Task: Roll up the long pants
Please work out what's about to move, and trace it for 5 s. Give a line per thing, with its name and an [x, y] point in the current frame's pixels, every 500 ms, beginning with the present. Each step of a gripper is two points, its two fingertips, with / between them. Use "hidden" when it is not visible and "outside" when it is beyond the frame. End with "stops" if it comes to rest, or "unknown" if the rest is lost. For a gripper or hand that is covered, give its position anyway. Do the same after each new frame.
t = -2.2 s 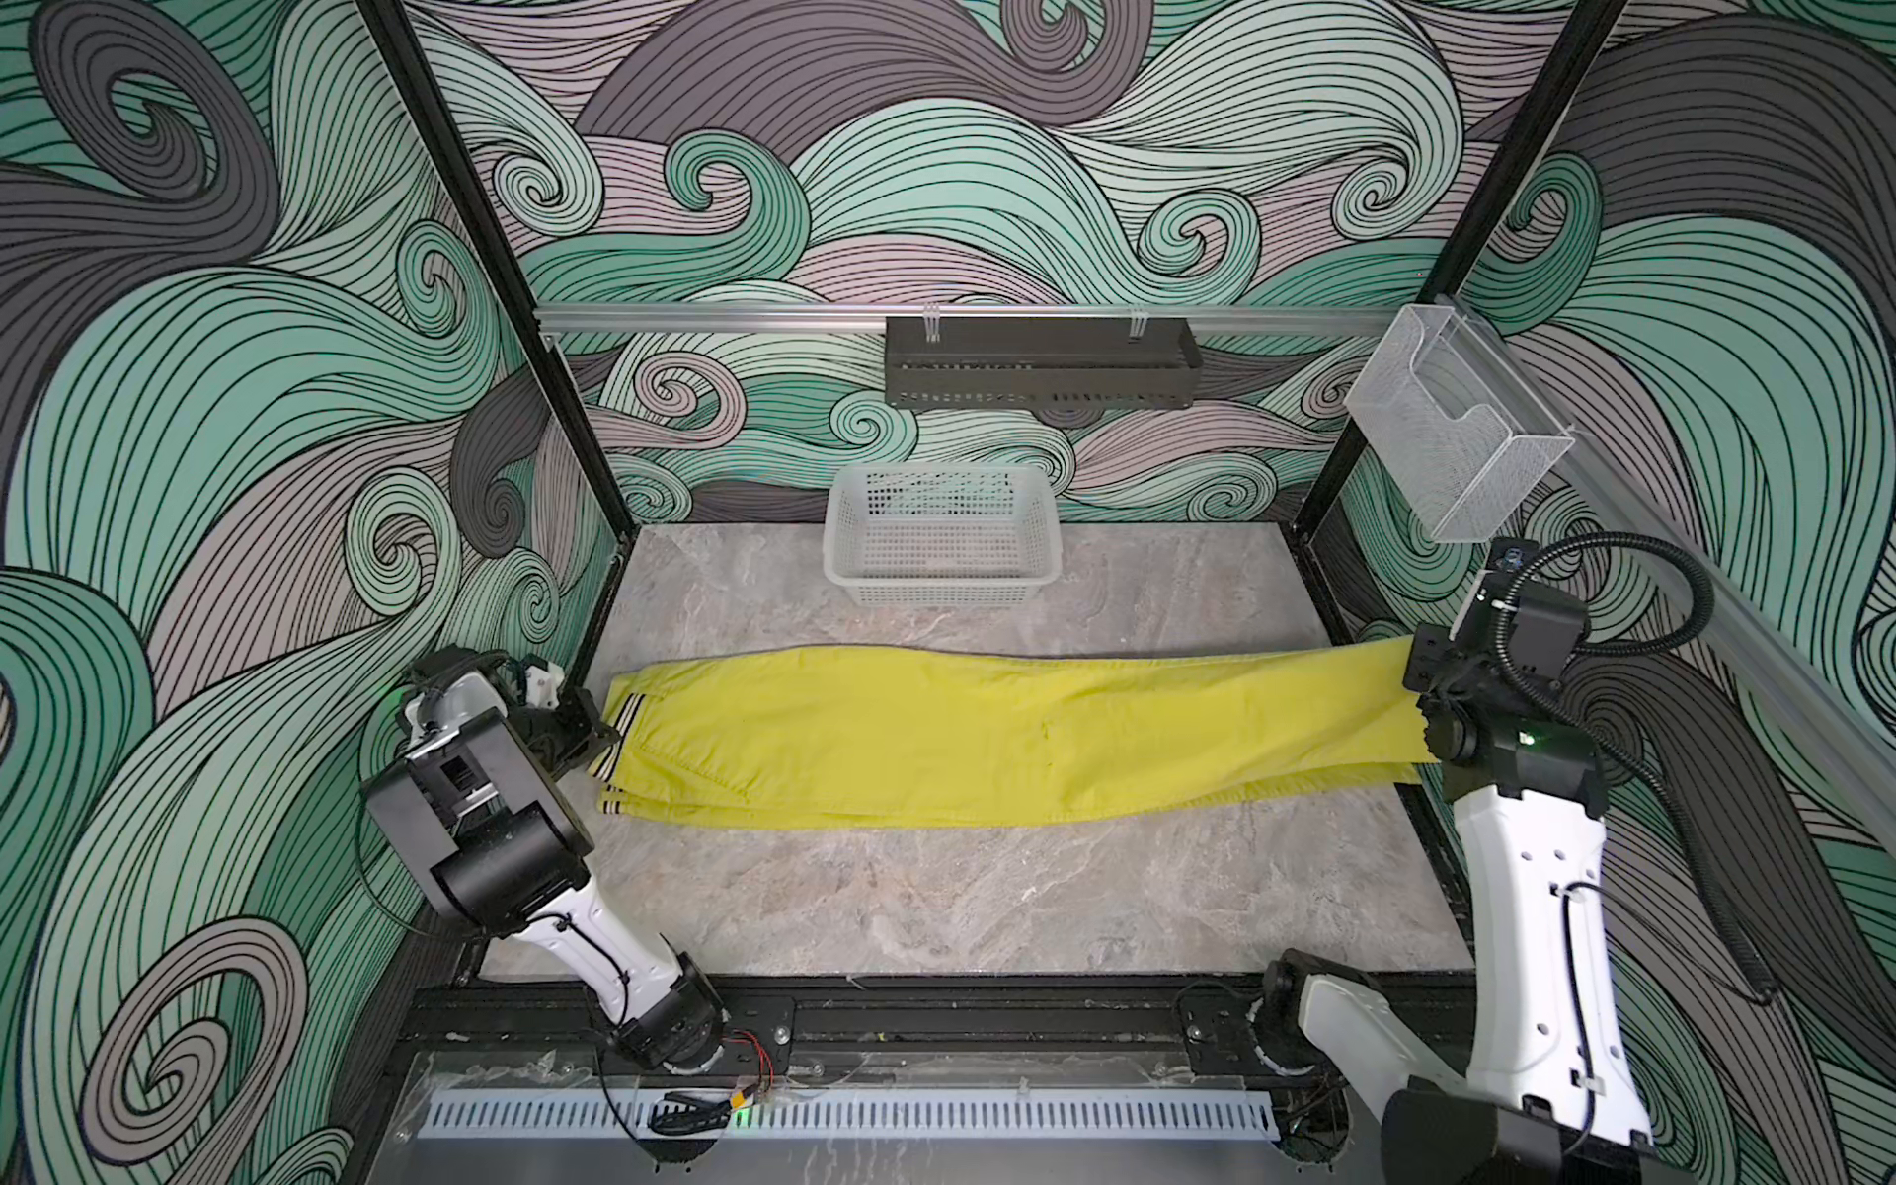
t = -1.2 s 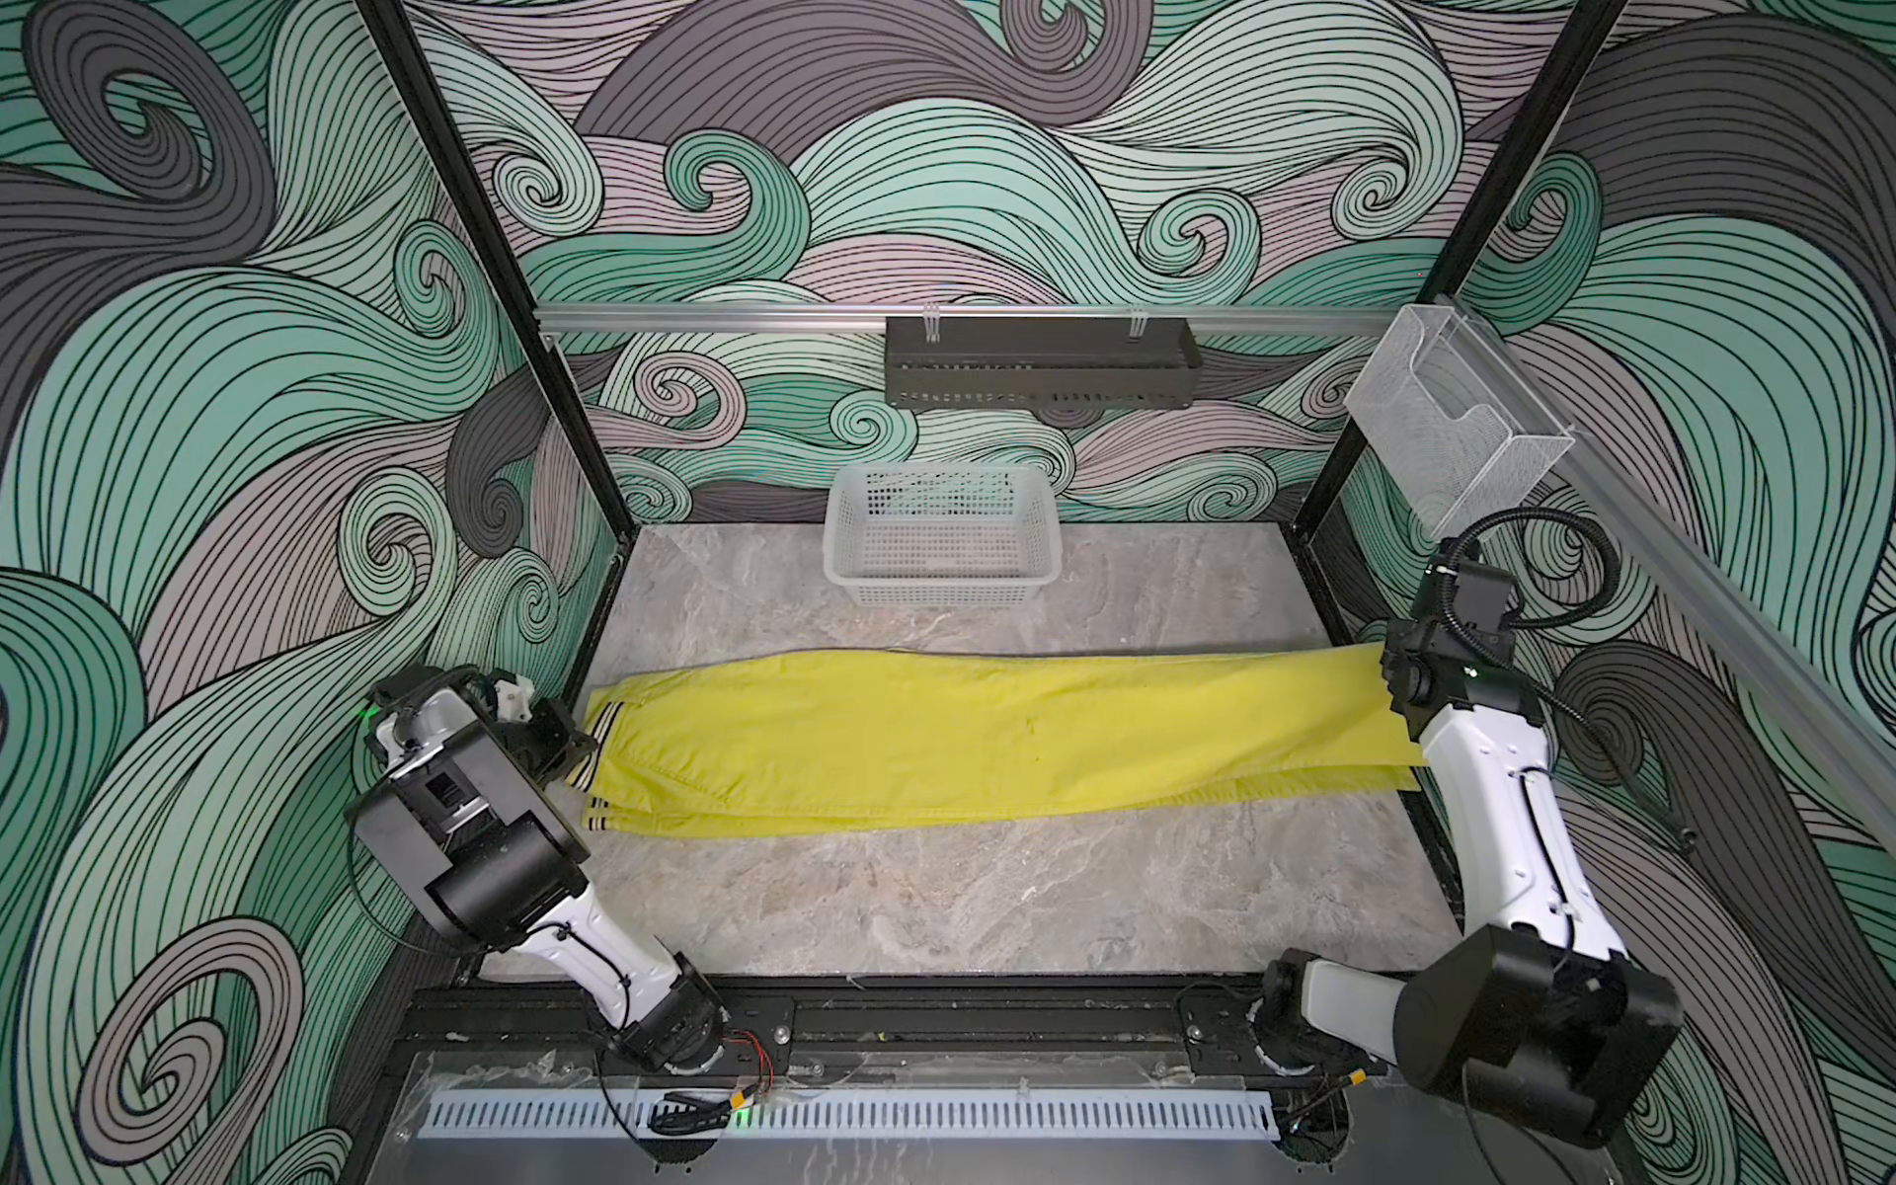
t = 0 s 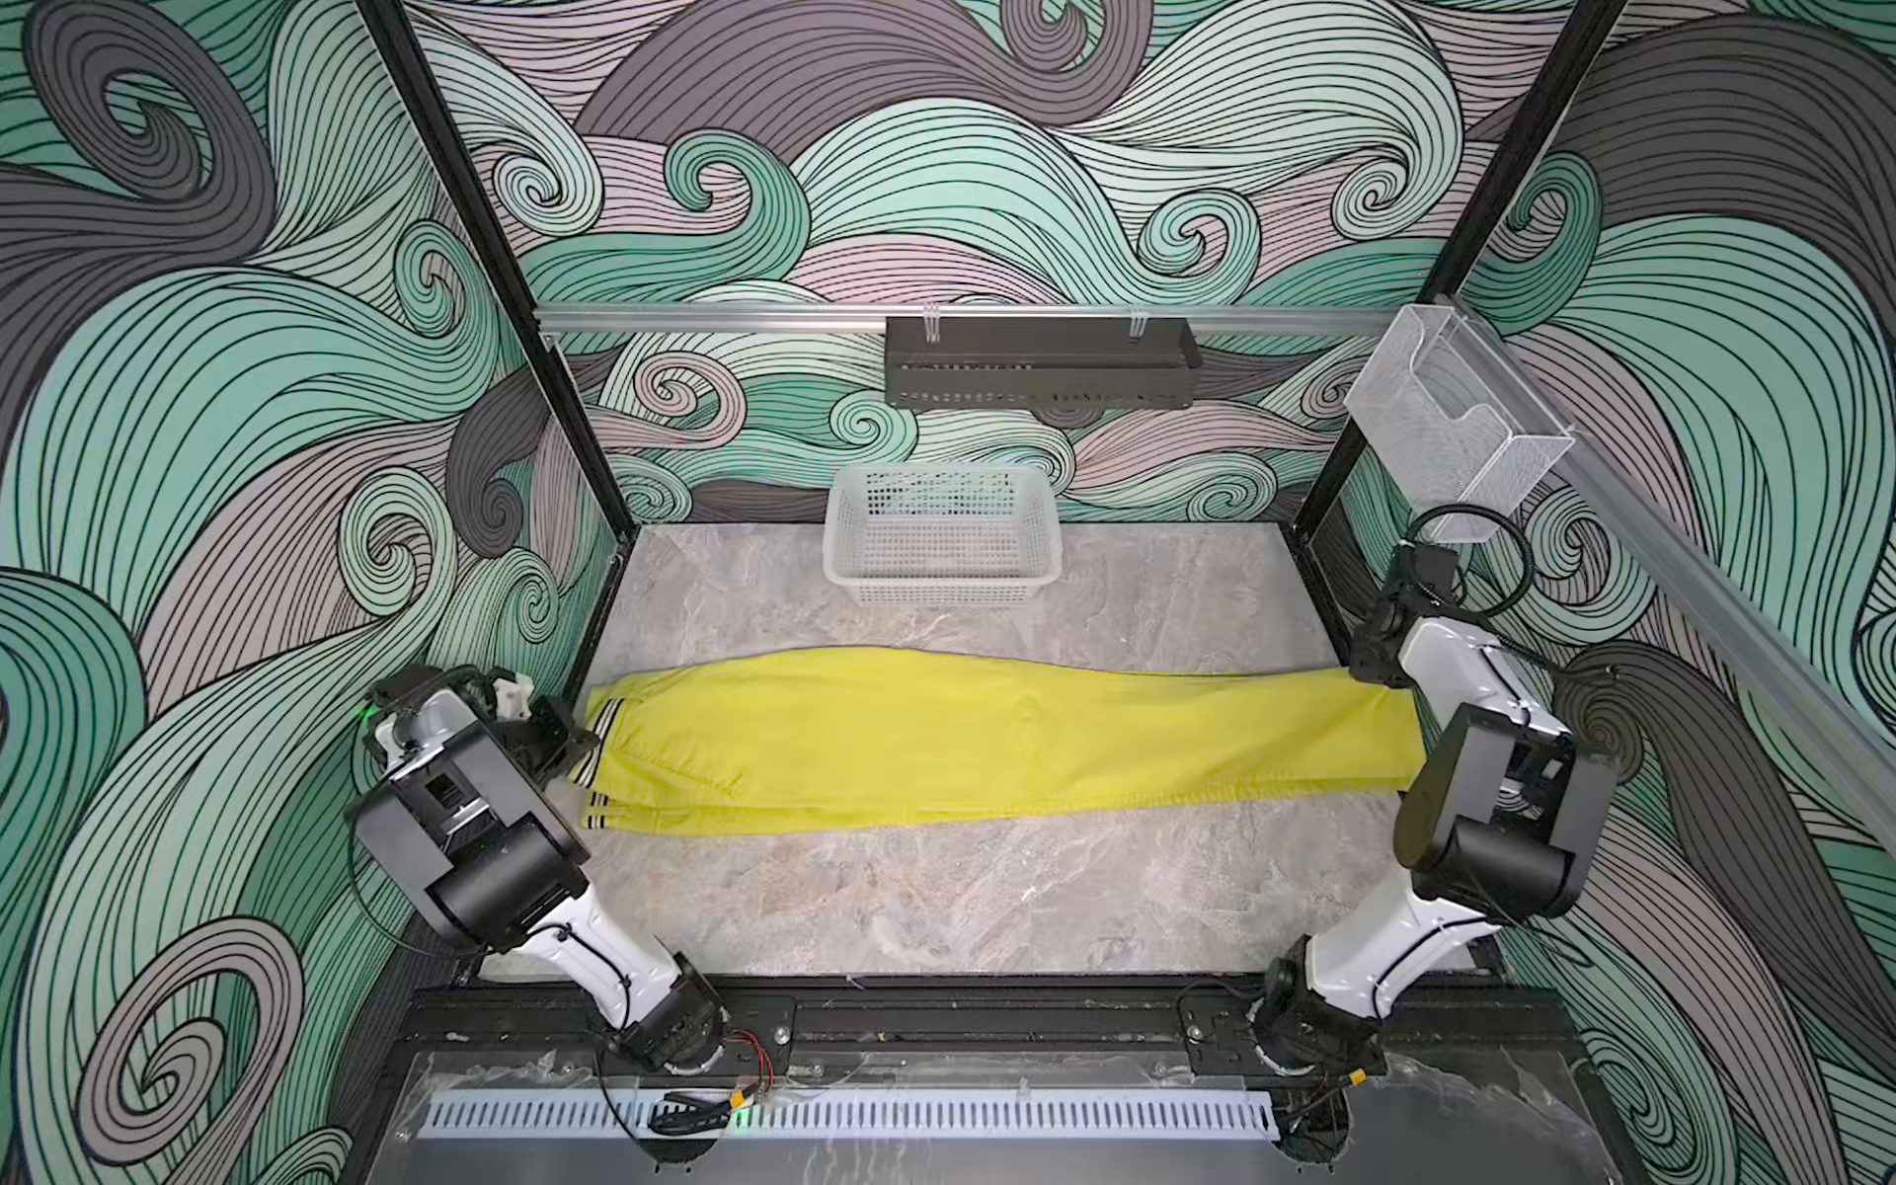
robot's left gripper: [591, 744]/[594, 741] [573, 756]/[607, 718] [574, 678]/[634, 639] [563, 678]/[629, 640] [590, 667]/[657, 635] [615, 654]/[682, 628] [811, 644]/[870, 656] stops
robot's right gripper: [1402, 668]/[1408, 669] [1369, 663]/[1454, 678] [1236, 660]/[1300, 677] [1294, 698]/[1357, 733] [1317, 658]/[1396, 692] [1280, 698]/[1350, 733] [1252, 714]/[1317, 749] [1241, 688]/[1304, 718] [1323, 703]/[1397, 742] [1355, 756]/[1409, 812] [1357, 753]/[1404, 801]

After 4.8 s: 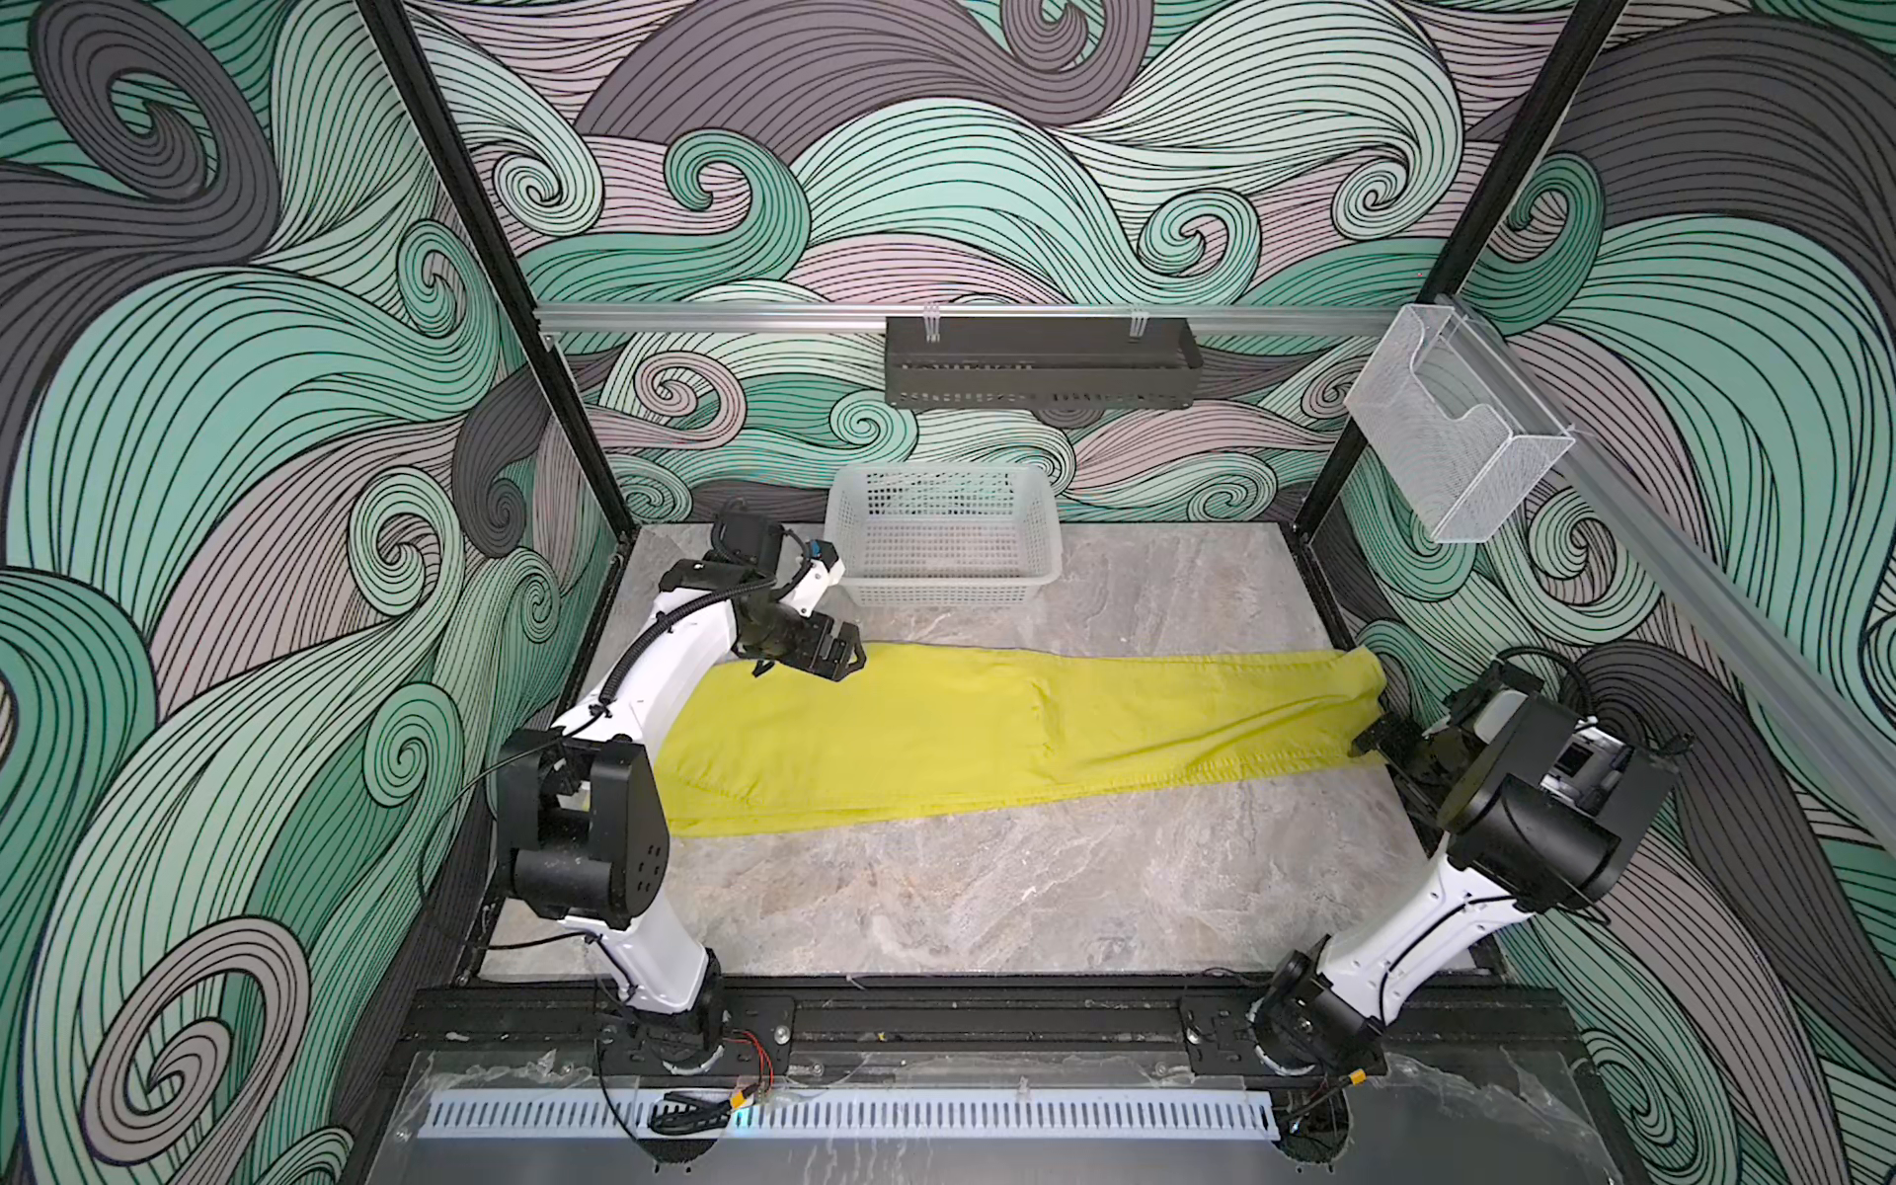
yellow long pants: [966, 729] [966, 729] [960, 723] [1019, 731] [1078, 740] [1120, 747] [1064, 726] [1011, 750] [992, 753] stops
robot's left gripper: [802, 643]/[862, 661] [803, 649]/[862, 668] [804, 655]/[862, 675] [802, 657]/[861, 678] [774, 678]/[838, 704] [727, 688]/[796, 686] [728, 688]/[795, 679] [710, 659]/[780, 650] stops
robot's right gripper: [1355, 753]/[1405, 805] [1355, 740]/[1395, 782] [1357, 711]/[1372, 725] [1393, 673]/[1395, 674] [1528, 576]/[1531, 577] [1539, 478]/[1543, 478] [1126, 526]/[1128, 525] [976, 612]/[977, 611] [871, 641]/[873, 639] [870, 741]/[872, 739] [799, 828]/[807, 812]

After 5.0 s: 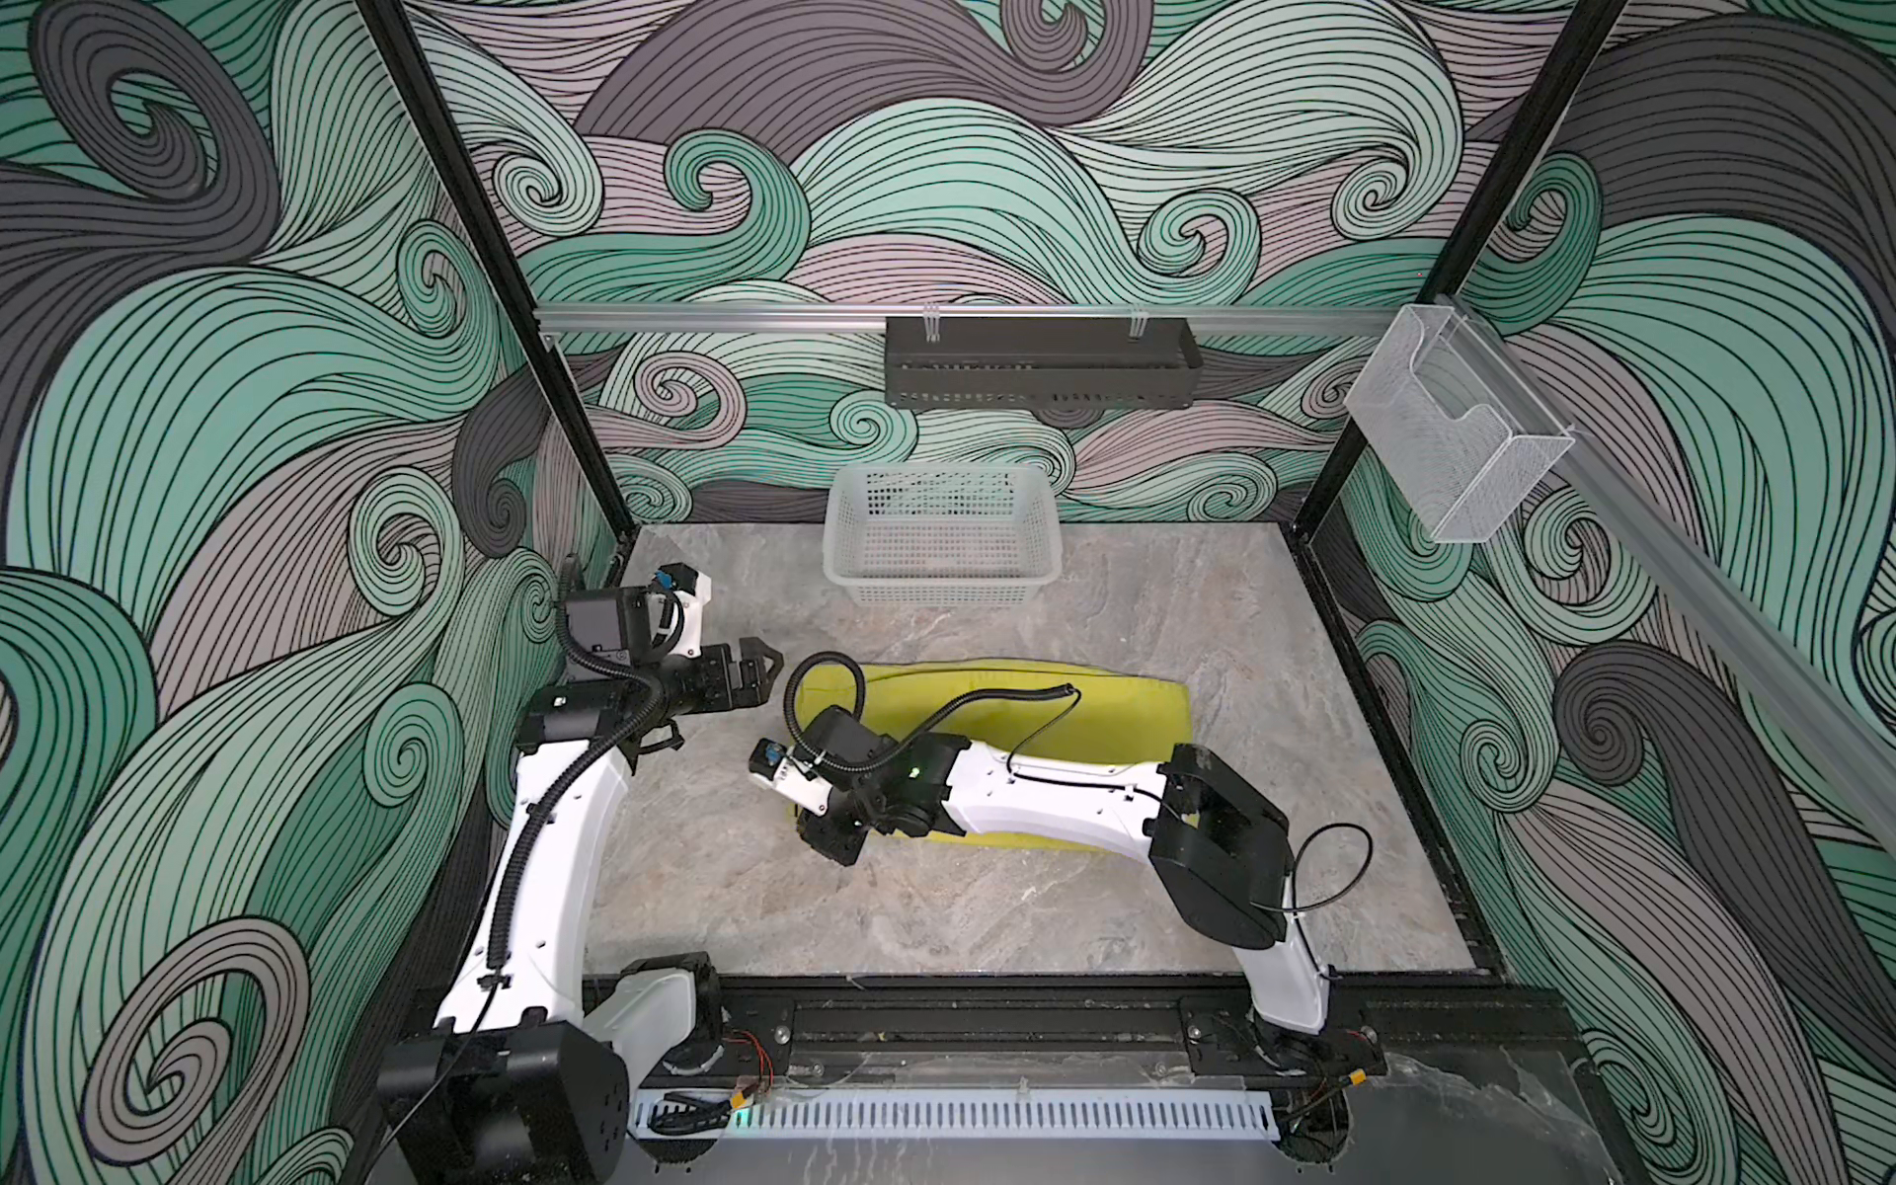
robot's left gripper: [706, 667]/[778, 658] [727, 704]/[793, 693] [778, 722]/[827, 702] [797, 748]/[848, 728] [790, 751]/[845, 730] [824, 750]/[875, 732] [846, 745]/[880, 730] [856, 719]/[881, 710] [846, 712]/[869, 705] [812, 708]/[870, 698] [862, 708]/[916, 704]
robot's right gripper: [799, 828]/[807, 812] [903, 720]/[933, 690] [1028, 811]/[1063, 792] [1096, 819]/[1138, 814] [1125, 822]/[1168, 821] [1125, 822]/[1167, 820] [1127, 823]/[1166, 820] [1128, 823]/[1167, 819] [1129, 823]/[1166, 819] [1128, 821]/[1165, 817] [1113, 739]/[1163, 726]

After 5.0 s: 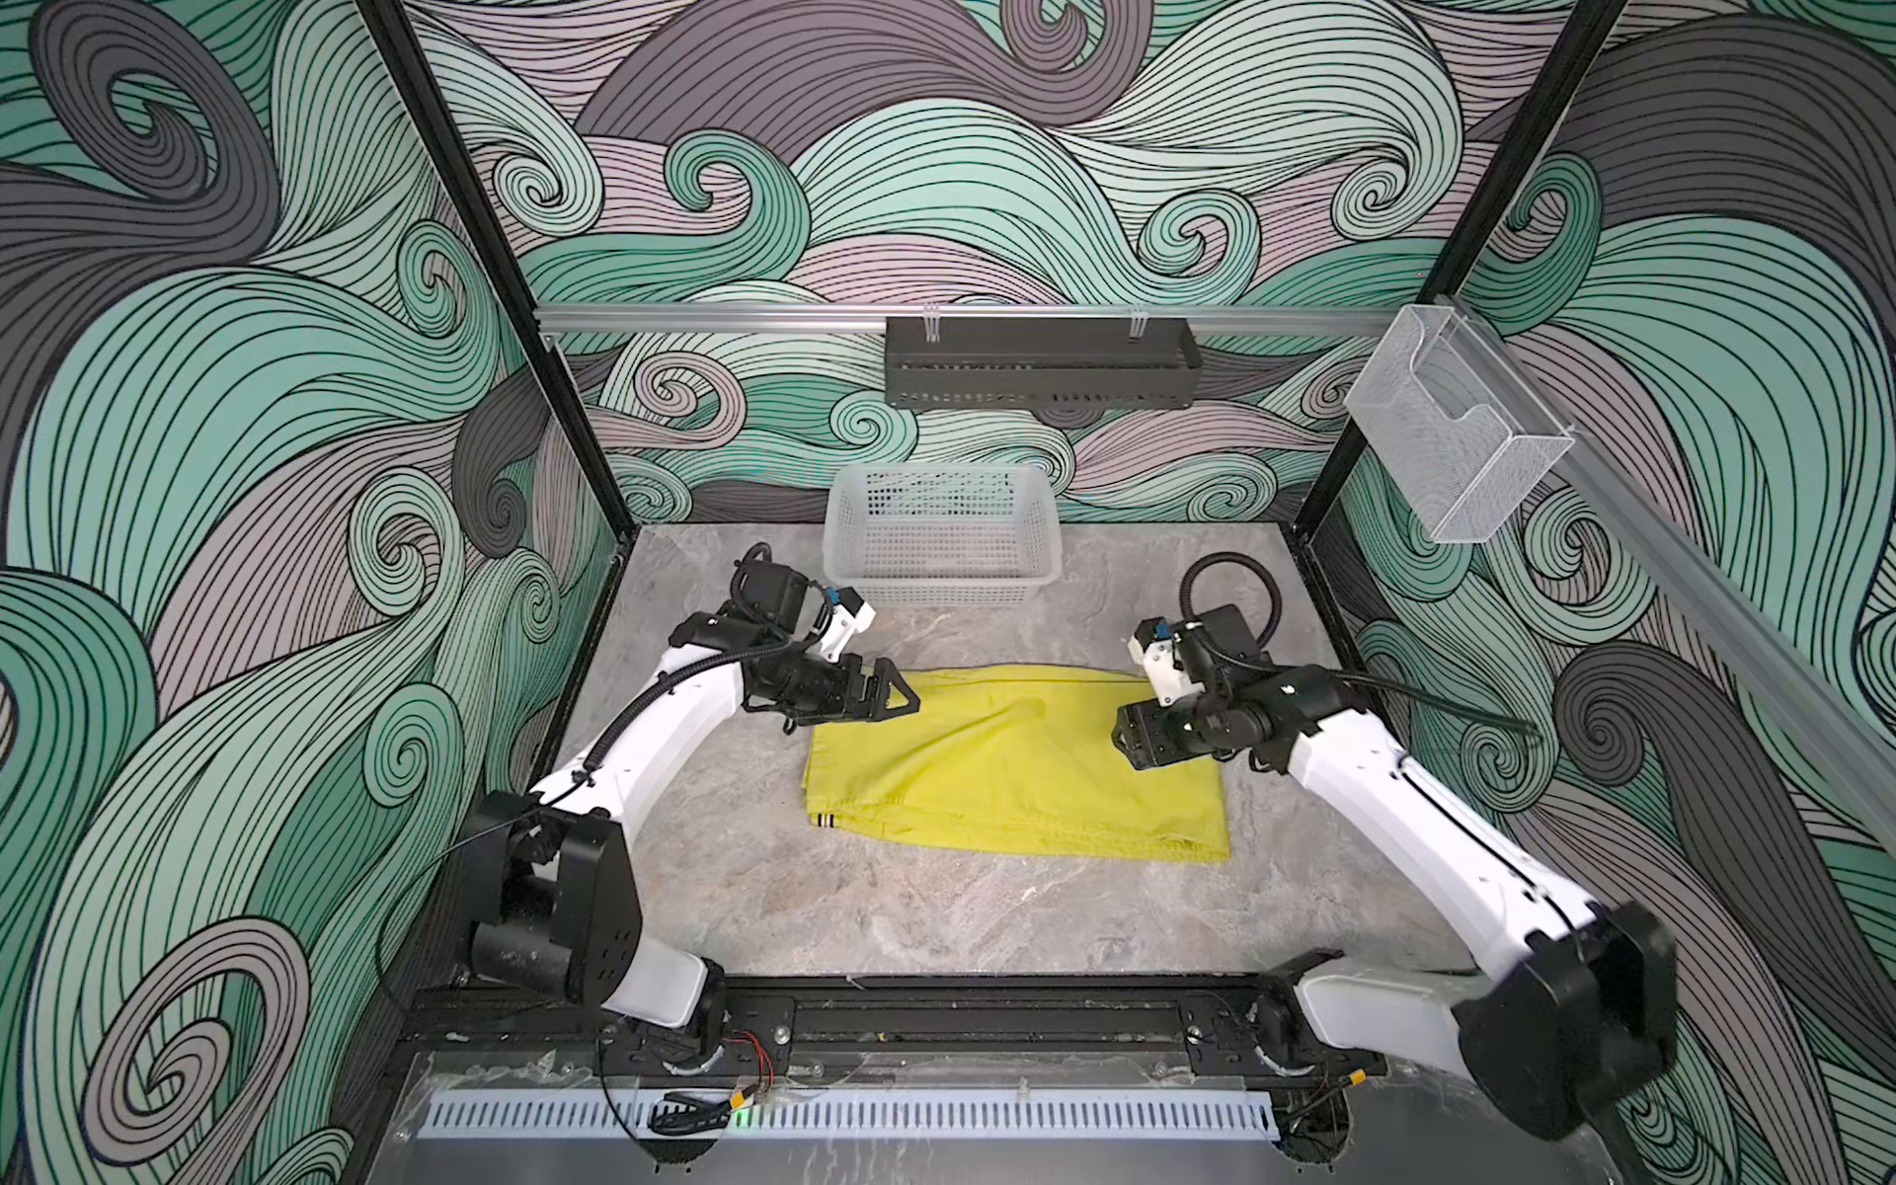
yellow long pants: [1013, 761] [1010, 761] [1013, 782] [1003, 795] [994, 803] [987, 807] [981, 812] [975, 822] stops
robot's left gripper: [862, 708]/[916, 704] [837, 760]/[898, 742] [844, 772]/[903, 747] [867, 696]/[923, 686] [877, 668]/[929, 671] [885, 662]/[935, 665] [916, 654]/[961, 660] [868, 666]/[923, 680] [674, 730]/[752, 717] [691, 694]/[760, 686] [696, 689]/[766, 683]
robot's right gripper: [1114, 739]/[1163, 726] [1064, 769]/[1098, 776] [1044, 859]/[1078, 869] [1039, 933]/[1076, 934] [934, 969]/[962, 923] [1029, 956]/[1063, 919] [977, 980]/[1009, 944] [982, 980]/[1012, 935] [979, 946]/[1011, 876] [1003, 845]/[1046, 766] [1029, 775]/[1091, 706]

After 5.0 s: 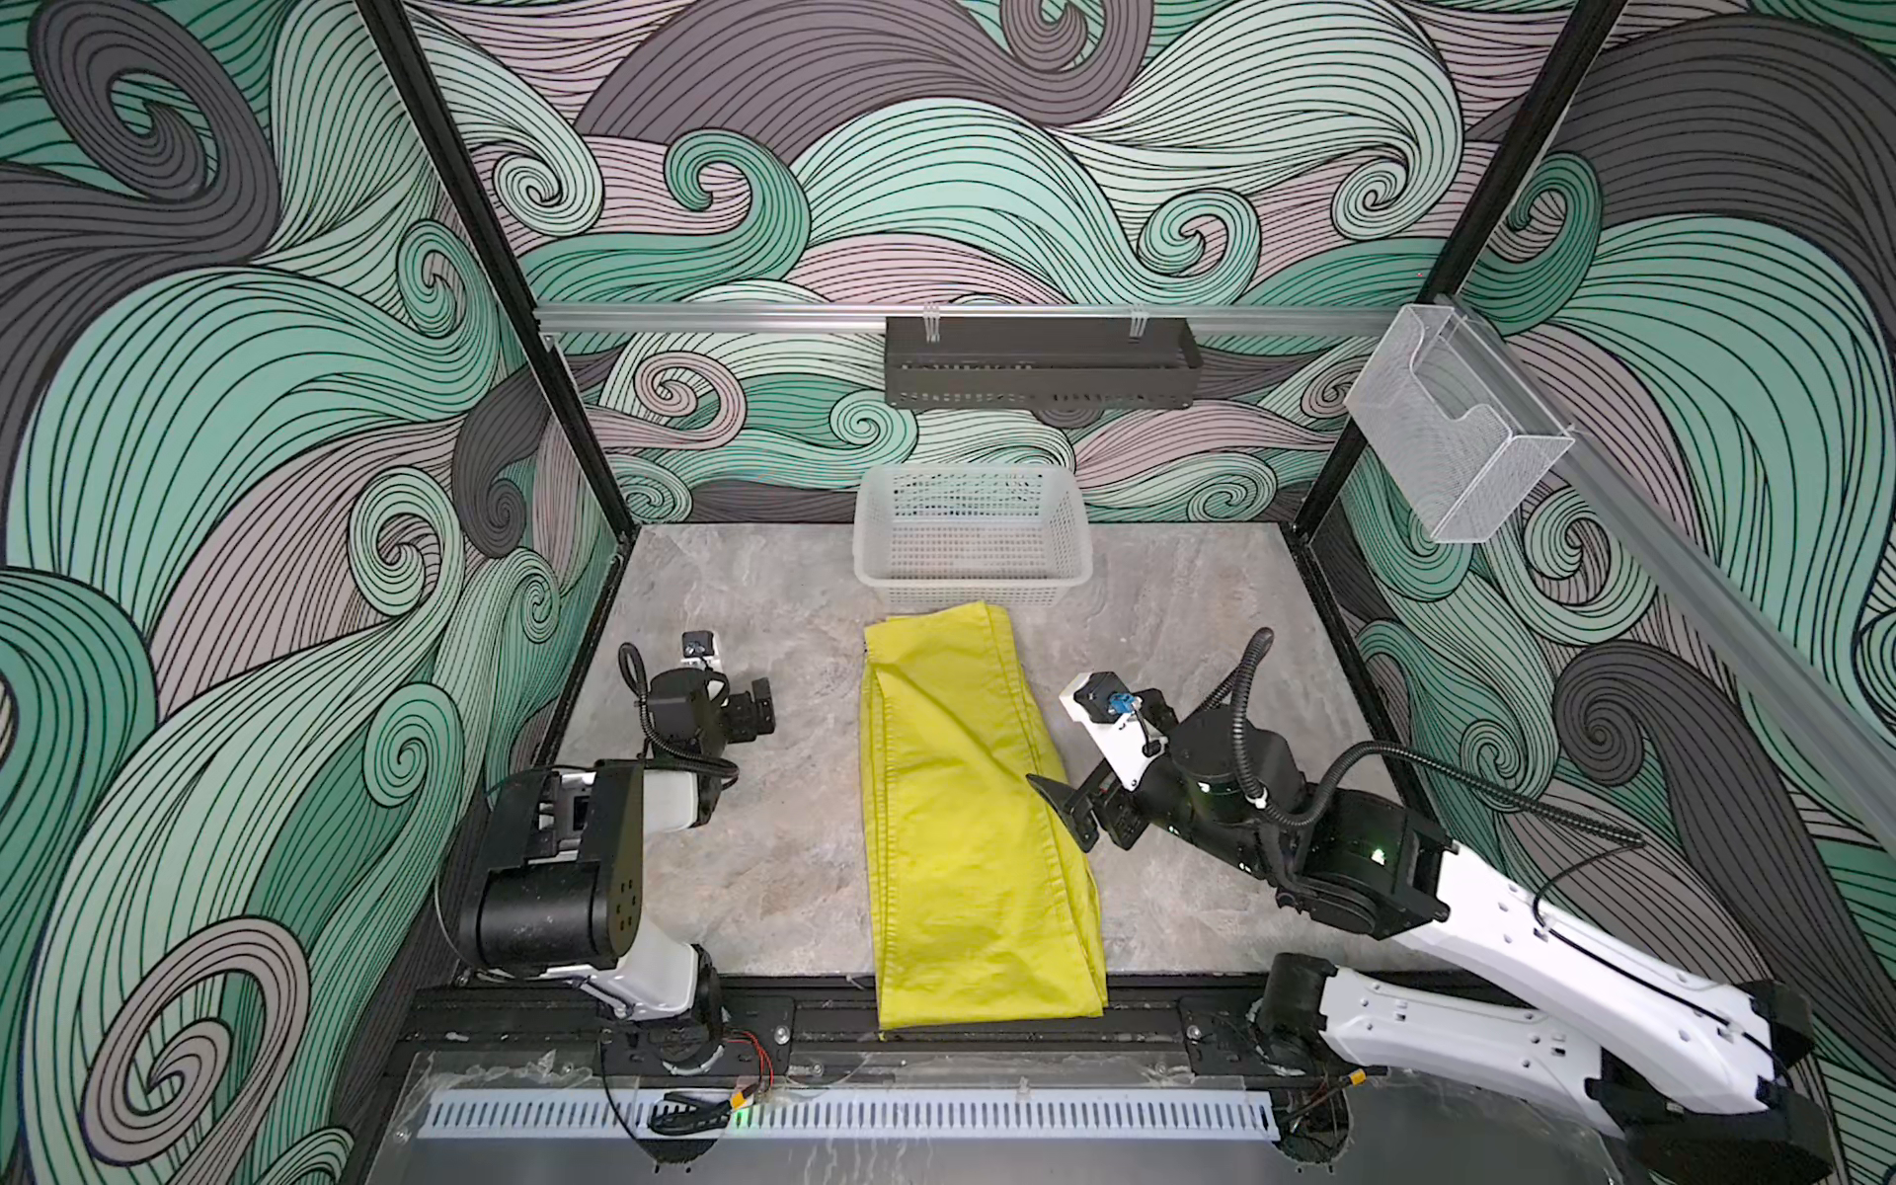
robot's right gripper: [1029, 775]/[1091, 706] [1104, 807]/[1166, 743] [1087, 847]/[1148, 786] [1068, 856]/[1119, 780] [1135, 873]/[1146, 792] [1122, 922]/[1097, 843] [1068, 990]/[1035, 913] [1016, 1024]/[993, 938] [1021, 1000]/[997, 925] [1021, 1002]/[1006, 929] [1021, 996]/[1014, 955]

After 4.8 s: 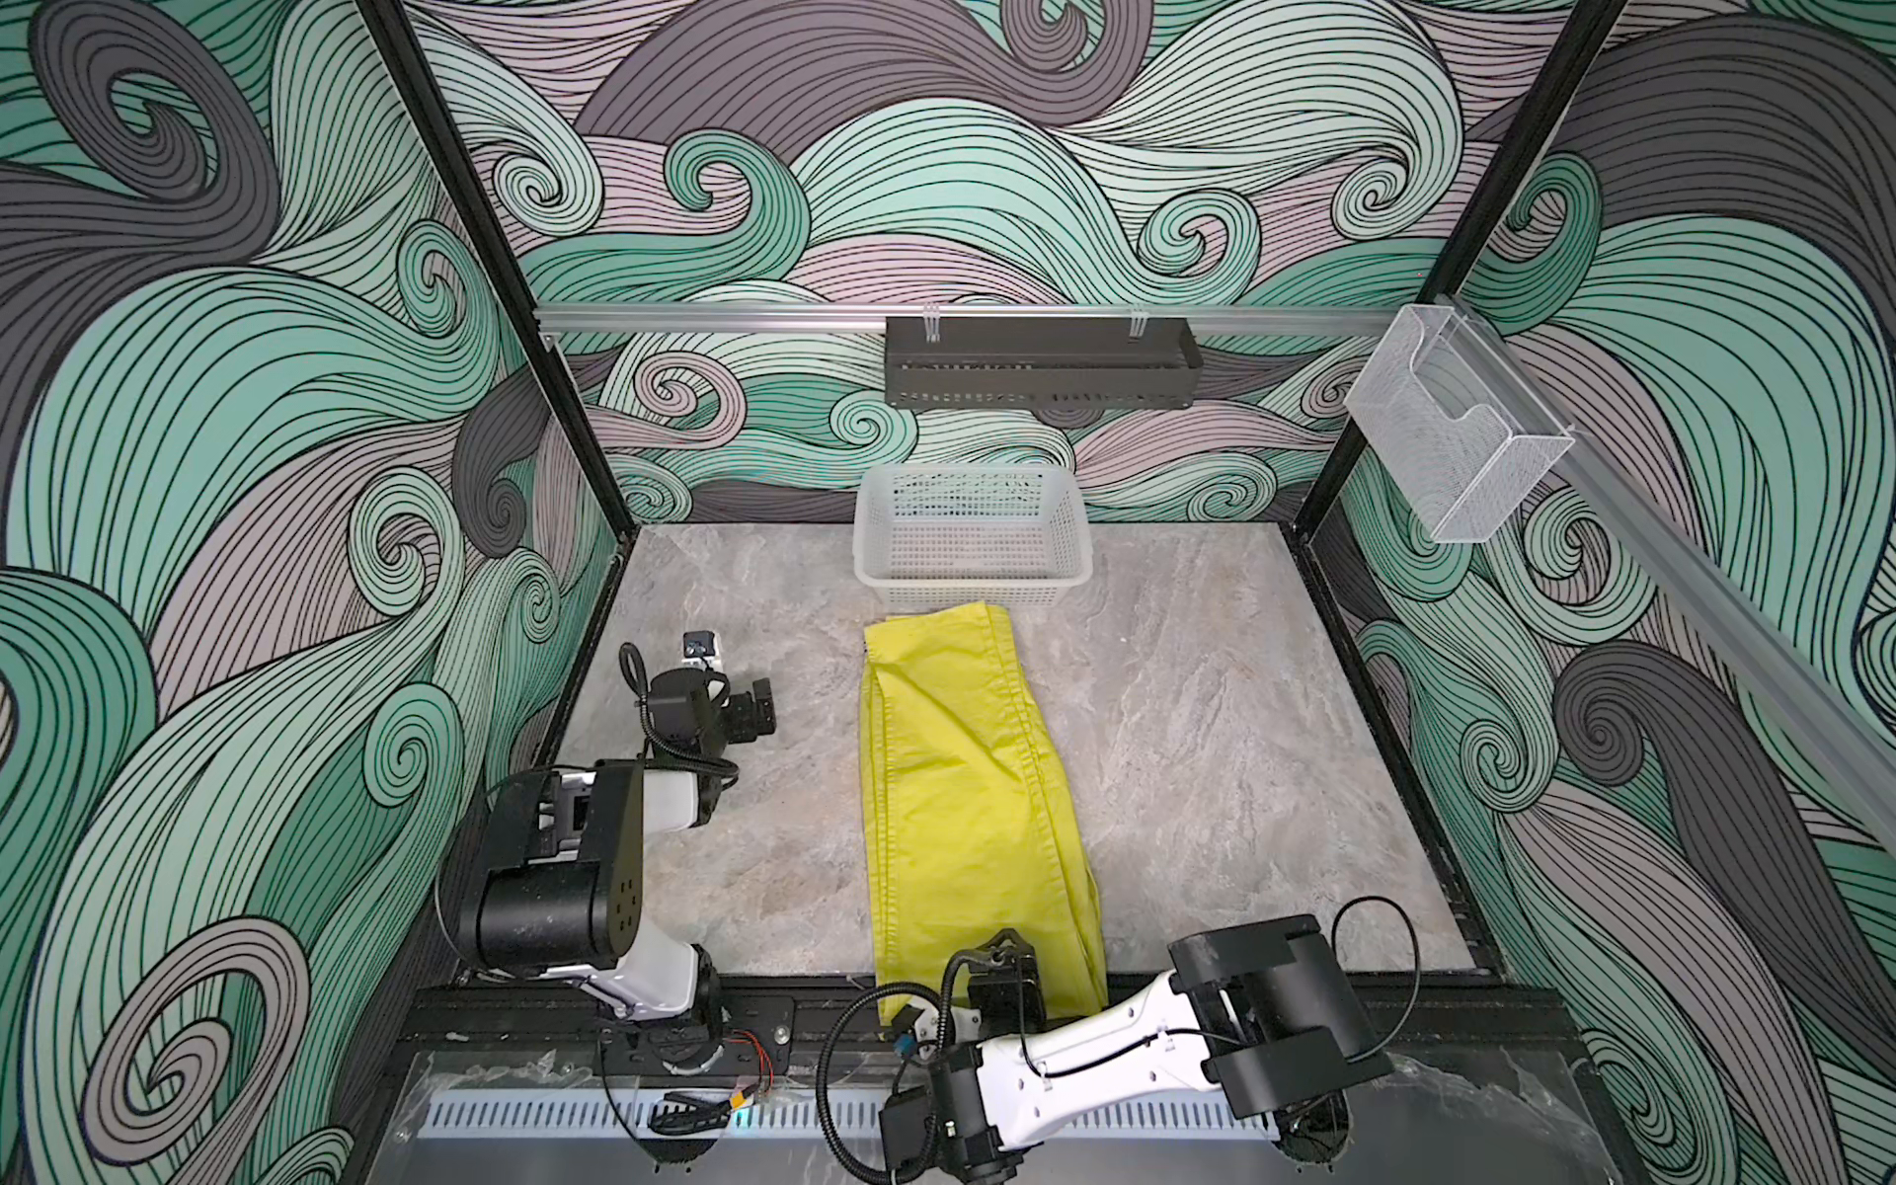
yellow long pants: [972, 827] [972, 827] [972, 827] [972, 827] [972, 827] [974, 828] [964, 816] [947, 797] stops
robot's left gripper: [697, 689]/[766, 683] [697, 689]/[766, 683] [697, 689]/[766, 683] [697, 689]/[766, 683] [697, 689]/[766, 683] [697, 689]/[766, 683] [697, 689]/[766, 683] [699, 688]/[763, 683] [757, 667]/[821, 679] [791, 757]/[825, 798] [796, 851]/[812, 909]
robot's right gripper: [1021, 1000]/[1008, 932] [1021, 995]/[1021, 992] [1026, 1045]/[1028, 941] [1038, 1022]/[1033, 946] [1033, 1009]/[1031, 942] [1032, 999]/[1032, 996] [1008, 979]/[1009, 975] [990, 979]/[991, 977] [943, 924]/[944, 923] [942, 960]/[943, 960] [946, 948]/[947, 948]

